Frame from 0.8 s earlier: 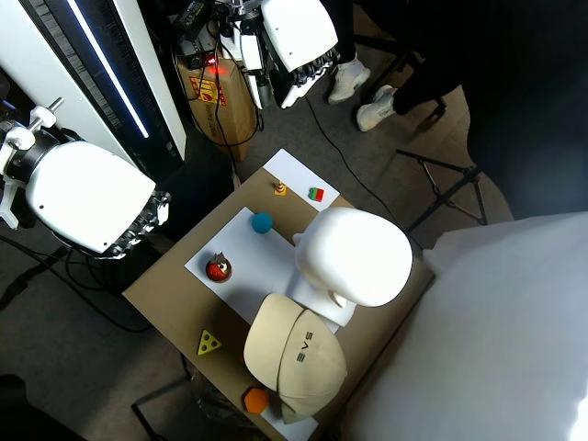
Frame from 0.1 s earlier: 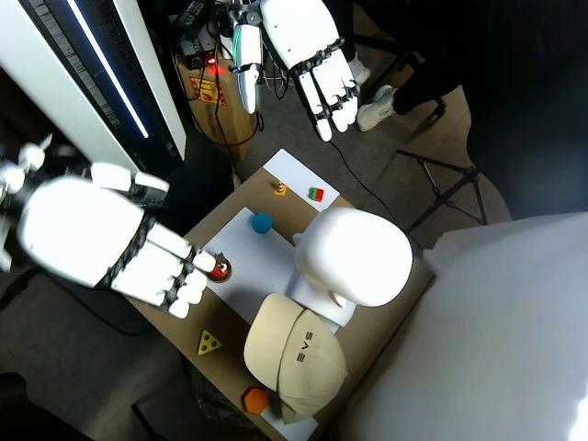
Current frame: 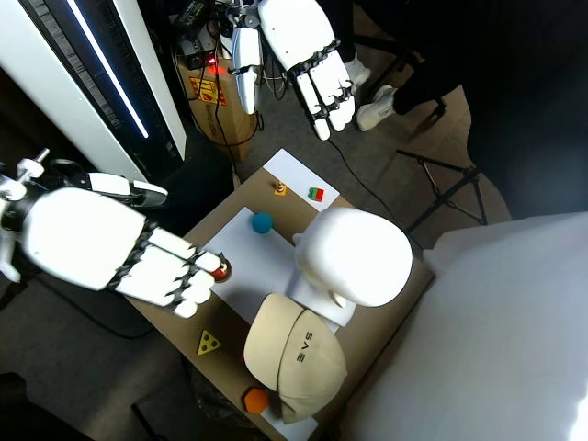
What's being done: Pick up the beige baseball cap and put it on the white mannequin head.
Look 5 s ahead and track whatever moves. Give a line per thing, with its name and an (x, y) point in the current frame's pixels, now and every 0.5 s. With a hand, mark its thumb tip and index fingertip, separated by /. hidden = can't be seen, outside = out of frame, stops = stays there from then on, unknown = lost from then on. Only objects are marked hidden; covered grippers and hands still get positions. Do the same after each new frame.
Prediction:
beige baseball cap: (296, 356) (296, 356) (296, 356) (296, 356) (296, 357) (295, 357) (295, 357) (292, 360) (334, 383) (421, 349) (415, 316)
left robot hand: (165, 194)/(219, 266) (206, 258)/(246, 295) (240, 307)/(272, 320) (262, 329)/(296, 333) (275, 338)/(308, 341) (278, 341)/(305, 342) (281, 344)/(302, 344) (287, 351)/(302, 350) (360, 382)/(383, 387) (467, 332)/(496, 329) (438, 291)/(466, 283)
right robot hand: (249, 112)/(324, 138) (253, 132)/(325, 157) (264, 147)/(332, 169) (285, 153)/(351, 169) (300, 155)/(364, 171) (300, 156)/(365, 173) (300, 156)/(366, 175) (306, 160)/(370, 180) (311, 161)/(377, 179) (314, 155)/(380, 174) (314, 152)/(380, 171)

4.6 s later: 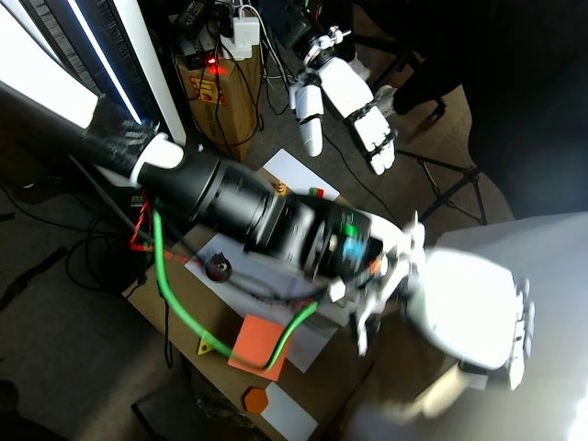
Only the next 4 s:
beige baseball cap: (438, 343) (409, 310) (381, 277) (352, 244) (345, 245) (346, 245) (346, 245) (340, 246) (338, 246)
left robot hand: (488, 322)/(519, 317) (425, 283)/(453, 274) (363, 243)/(386, 232) (300, 204)/(320, 189) (292, 209)/(311, 199) (293, 214)/(311, 204) (283, 232)/(307, 225) (267, 212)/(305, 208) (223, 197)/(273, 214)
right robot hand: (314, 154)/(380, 173) (314, 152)/(380, 170) (314, 149)/(379, 168) (314, 147)/(379, 165) (307, 152)/(372, 174) (302, 156)/(368, 179) (297, 157)/(362, 181) (295, 153)/(362, 174) (269, 143)/(341, 164)

